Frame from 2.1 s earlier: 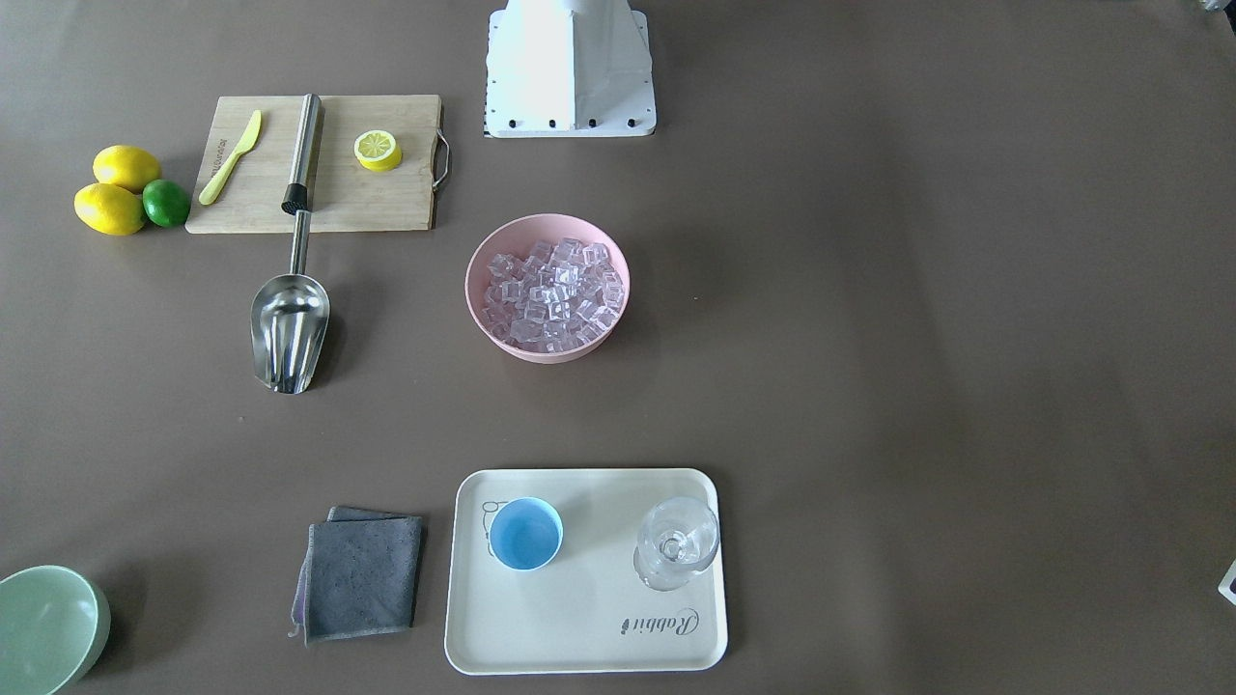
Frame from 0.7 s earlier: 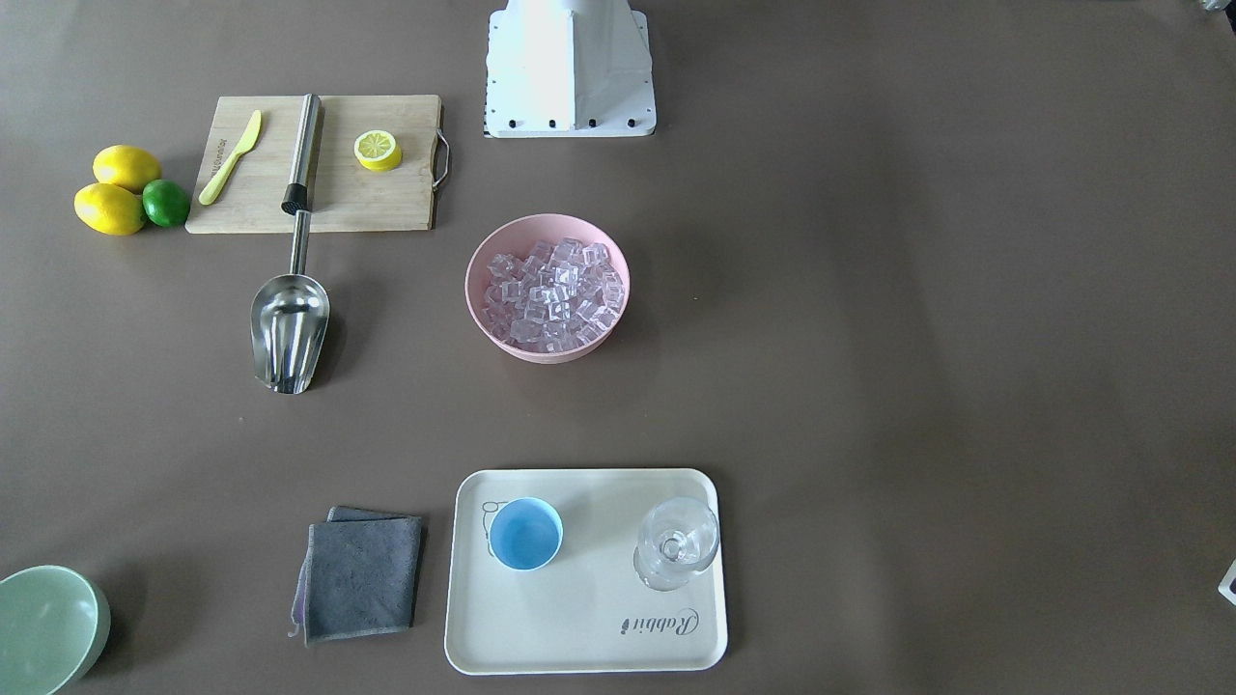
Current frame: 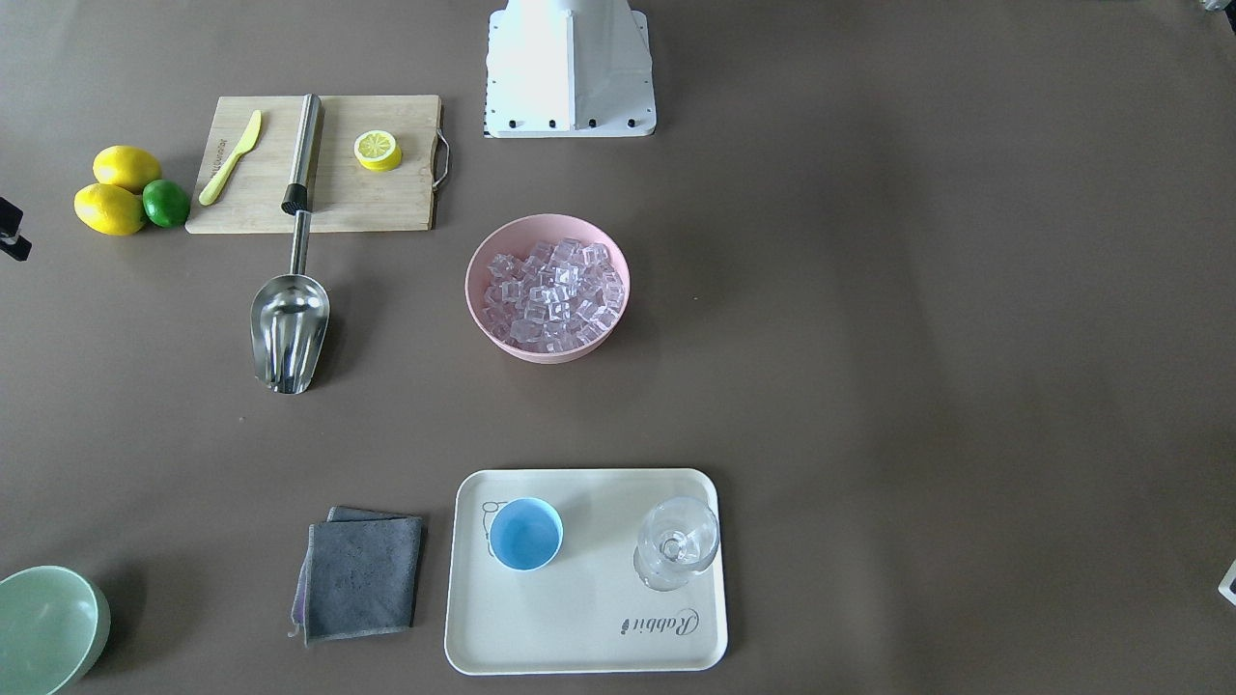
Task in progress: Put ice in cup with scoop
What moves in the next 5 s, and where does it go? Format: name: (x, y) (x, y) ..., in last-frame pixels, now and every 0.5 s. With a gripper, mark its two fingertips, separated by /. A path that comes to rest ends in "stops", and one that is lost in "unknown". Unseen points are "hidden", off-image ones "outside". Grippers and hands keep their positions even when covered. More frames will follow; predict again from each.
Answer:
metal ice scoop: (292, 317) (292, 317) (292, 317) (292, 317) (292, 317) (292, 317) (292, 317) (292, 314) (292, 309) (269, 309) (227, 314)
robot's left gripper: outside outside/(1229, 210) outside/(1204, 213) (1193, 214)/(1142, 214) (1138, 216)/(1088, 211) (1041, 231)/(989, 223) (959, 237)/(908, 211) (881, 242)/(835, 199) (809, 258)/(774, 203) (738, 260)/(718, 206) (672, 240)/(666, 191)
robot's right gripper: (28, 255)/outside (184, 249)/(107, 247) (294, 234)/(222, 230) (338, 234)/(271, 233) (341, 237)/(276, 237) (342, 238)/(277, 238) (339, 246)/(276, 246) (329, 251)/(286, 251) (319, 244)/(305, 244) (307, 240)/(292, 241) (234, 245)/(215, 246)

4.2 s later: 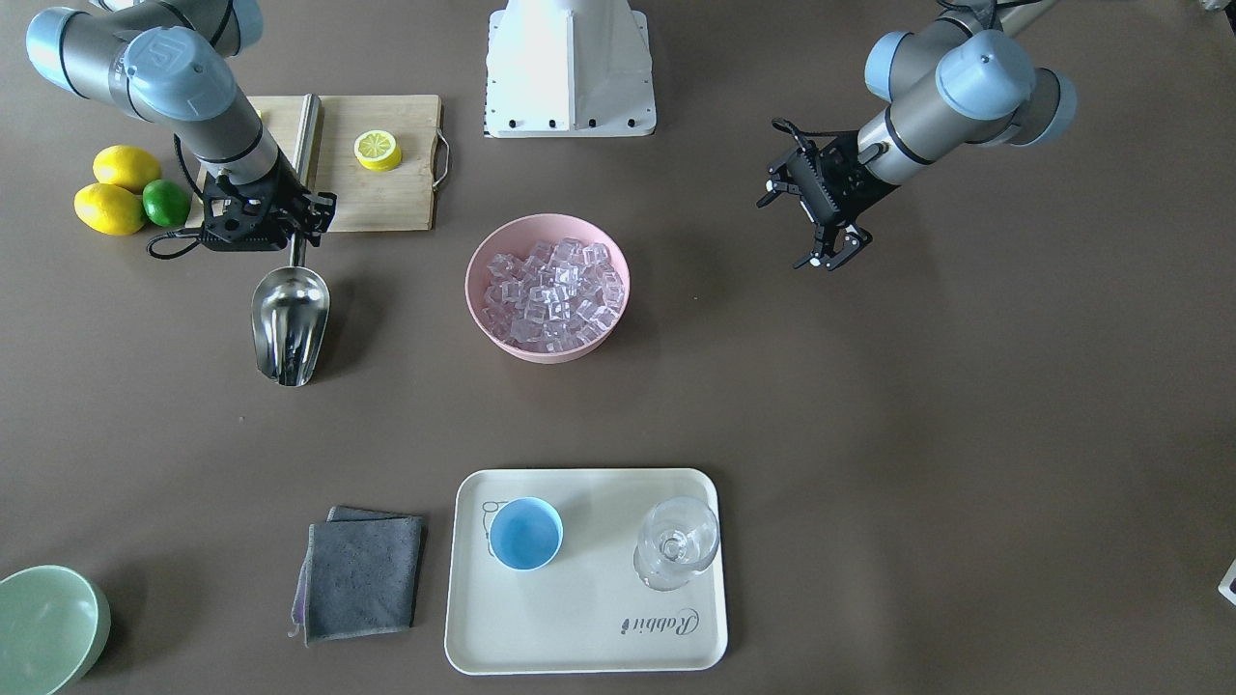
metal ice scoop: (292, 307) (249, 312) (207, 316) (171, 319) (211, 302) (268, 273) (380, 201) (418, 194) (449, 192) (468, 197) (477, 209)
robot's left gripper: (777, 263)/(746, 207) (703, 251)/(691, 200) (659, 243)/(655, 195) (657, 258)/(652, 209) (664, 275)/(658, 227) (672, 300)/(663, 251) (661, 309)/(652, 259) (646, 306)/(645, 255) (646, 305)/(645, 254) (645, 304)/(643, 252) (648, 300)/(639, 245)
robot's right gripper: (316, 240)/(301, 241) (287, 242)/(271, 243) (181, 254)/(161, 256) (167, 246)/(147, 251) (186, 222)/(167, 230) (252, 182)/(234, 190) (311, 122)/(296, 131) (356, 110)/(346, 122) (377, 126)/(369, 139) (399, 140)/(391, 153) (412, 147)/(403, 160)

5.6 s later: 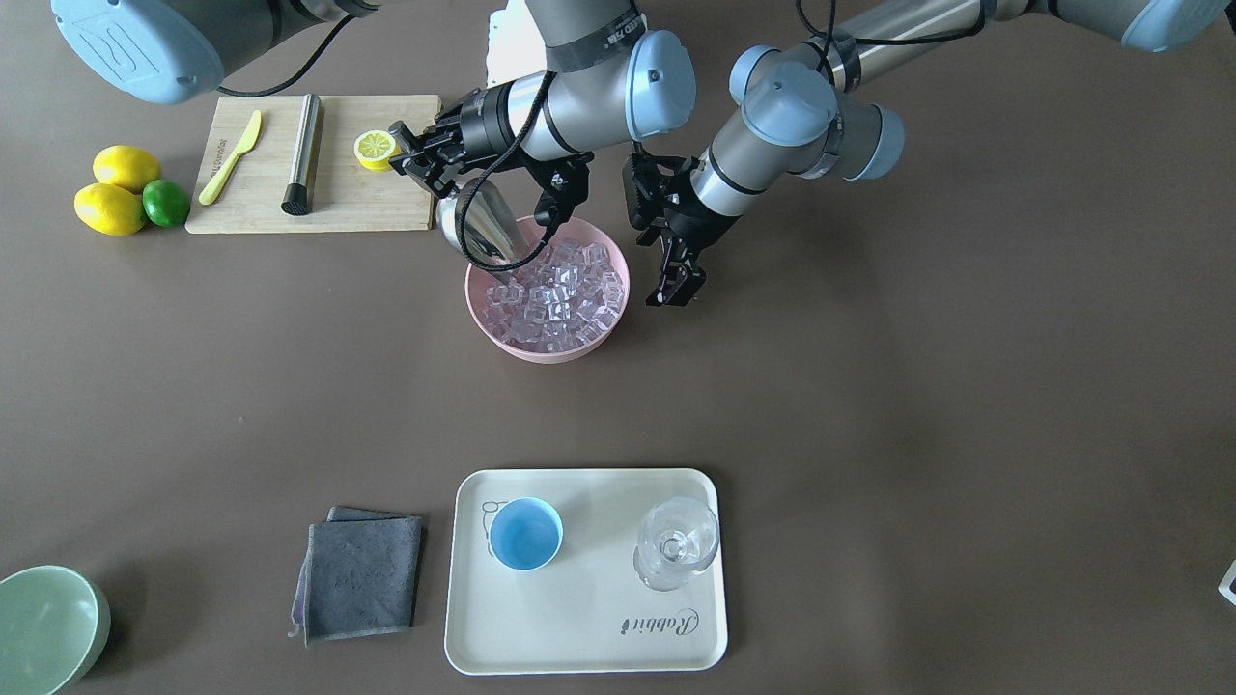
metal ice scoop: (487, 222) (491, 233) (495, 243) (498, 253) (495, 255) (492, 257) (492, 257) (495, 254) (498, 257) (500, 265) (502, 272)
clear ice cube: (610, 291) (634, 312) (658, 333) (679, 351) stops
clear ice cube: (560, 332) (566, 365) (572, 398) (577, 429) stops
clear ice cube: (603, 317) (610, 359) (618, 401) (626, 440) stops
robot's right gripper: (406, 153)/(398, 166) (419, 174)/(412, 187) (431, 202)/(425, 215) (412, 210)/(406, 223) (406, 217)/(401, 230) (411, 231)/(406, 243) (414, 238)/(409, 251) (415, 237)/(410, 249) (425, 233)/(421, 245) (430, 236)/(426, 248) (418, 253)/(413, 266)

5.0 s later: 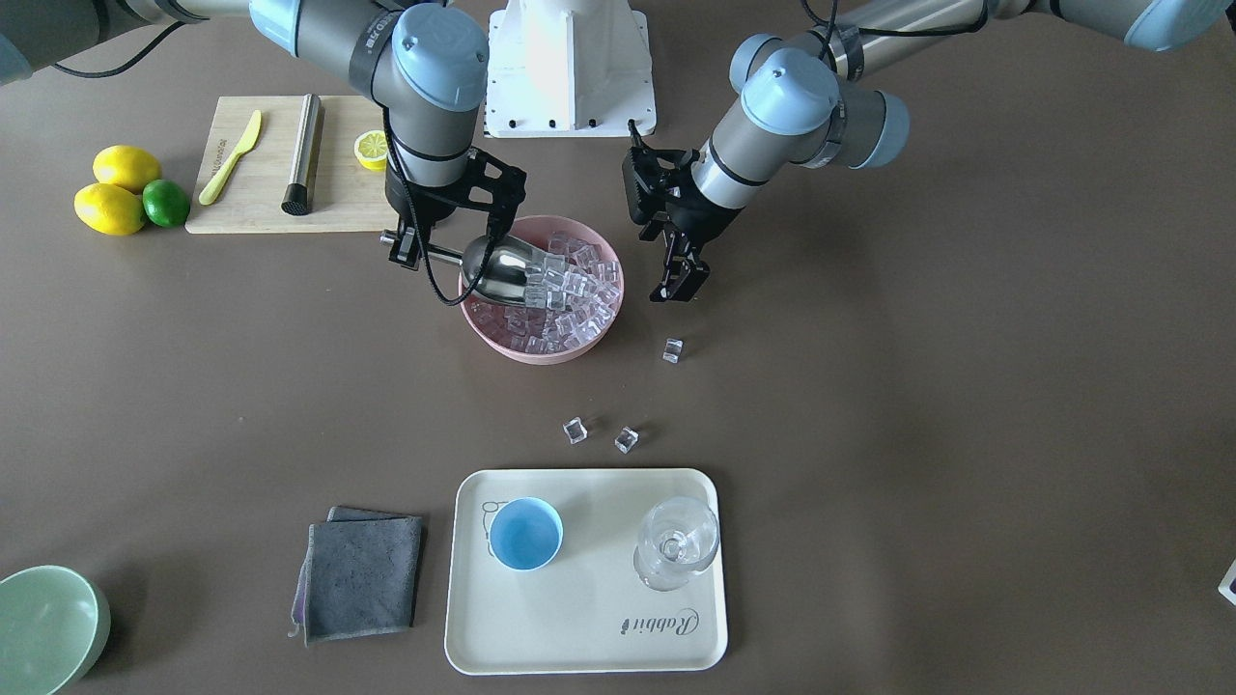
metal ice scoop: (502, 272) (505, 277) (507, 280) (508, 281) (509, 277) (505, 279) (482, 300) (459, 322) (432, 347) (393, 380) (386, 416)
robot's right gripper: (418, 254)/(413, 266) (421, 261)/(416, 274) (425, 269)/(420, 282) (427, 269)/(423, 282) (430, 270)/(425, 283) (435, 273)/(430, 287) (433, 281)/(427, 295) (421, 291)/(411, 305) (393, 309)/(378, 319) (373, 315)/(356, 322) (376, 343)/(357, 350)

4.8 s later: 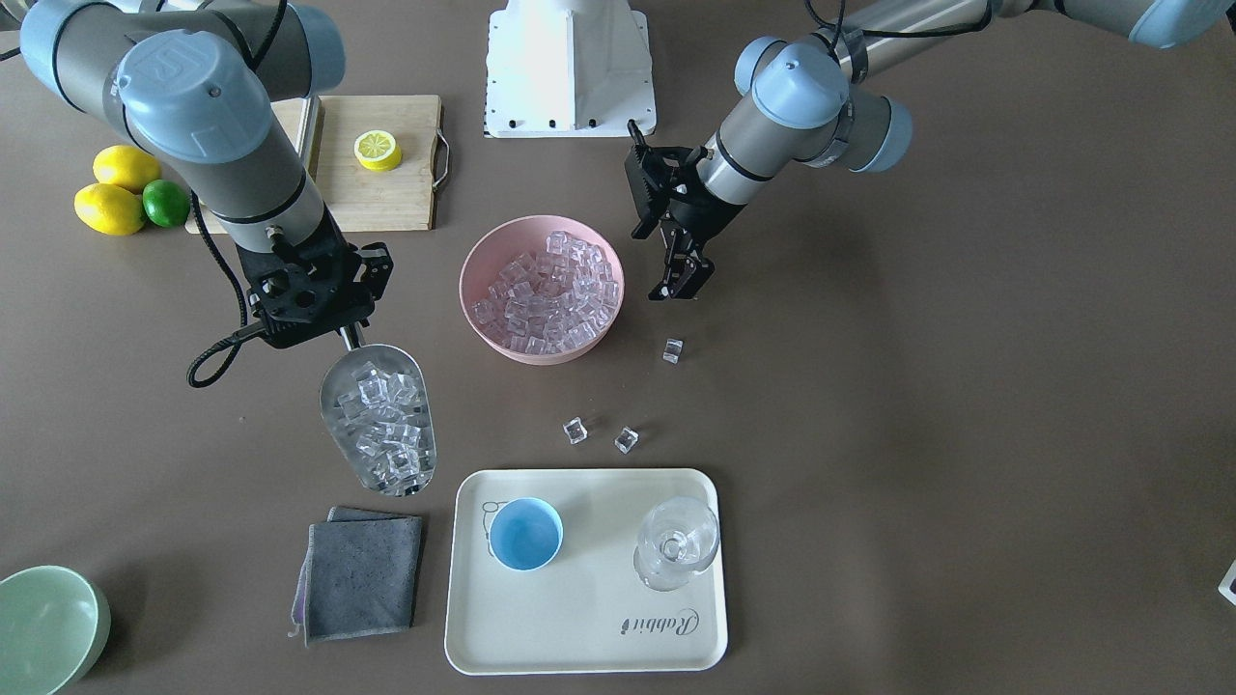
metal ice scoop: (373, 398) (401, 437) (429, 476) (439, 473) (446, 465) (454, 456) stops
robot's right gripper: (366, 323)/(348, 330) (397, 367)/(378, 373) (404, 365)/(385, 373) (372, 355)/(354, 364) (387, 350)/(369, 360) (397, 349)/(379, 359) stops

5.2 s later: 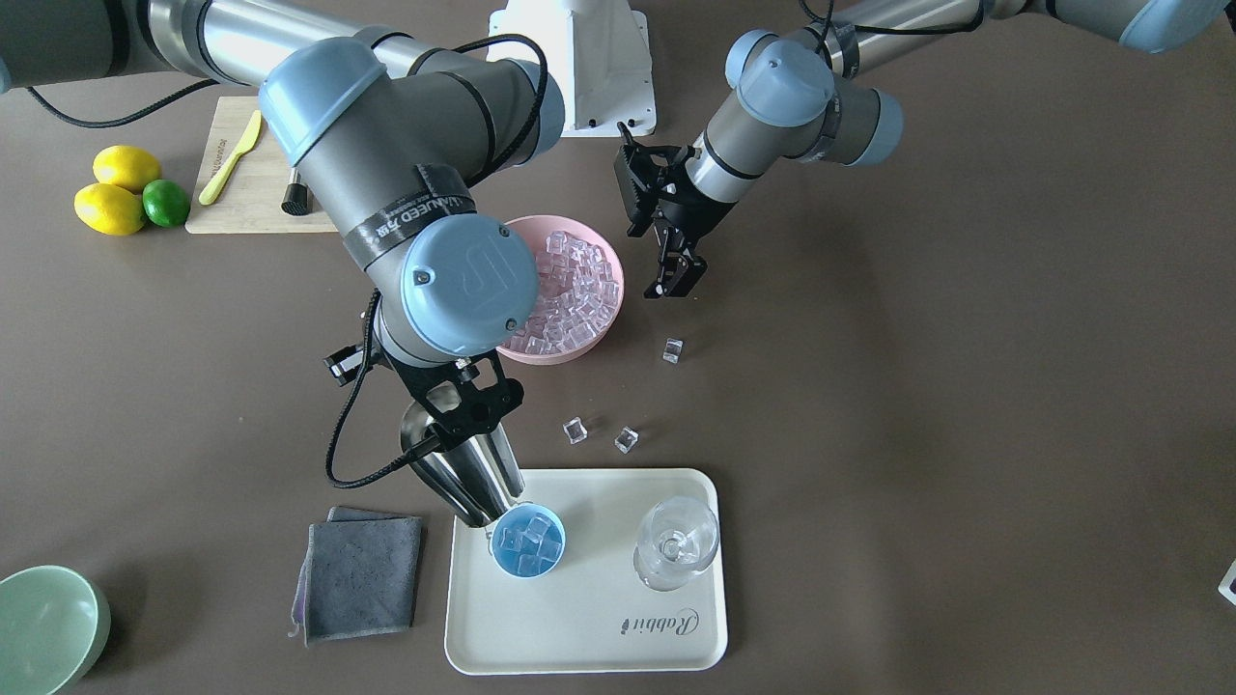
metal ice scoop: (458, 448) (363, 394) (287, 377) (248, 372) (261, 354) (274, 336) stops
robot's left gripper: (647, 291)/(631, 235) (648, 291)/(631, 235) (667, 285)/(647, 230) (764, 271)/(732, 219) (909, 278)/(858, 232) (1091, 270)/(1018, 238) (1226, 262)/(1151, 242) outside outside outside outside
robot's right gripper: (394, 340)/(376, 350) (331, 306)/(313, 314) (280, 284)/(260, 290) (274, 293)/(255, 292) (280, 287)/(263, 285) (306, 260)/(290, 259) (309, 258)/(293, 257) (314, 260)/(299, 259) (316, 261)/(301, 260) (326, 264)/(290, 261) (342, 262)/(275, 258)

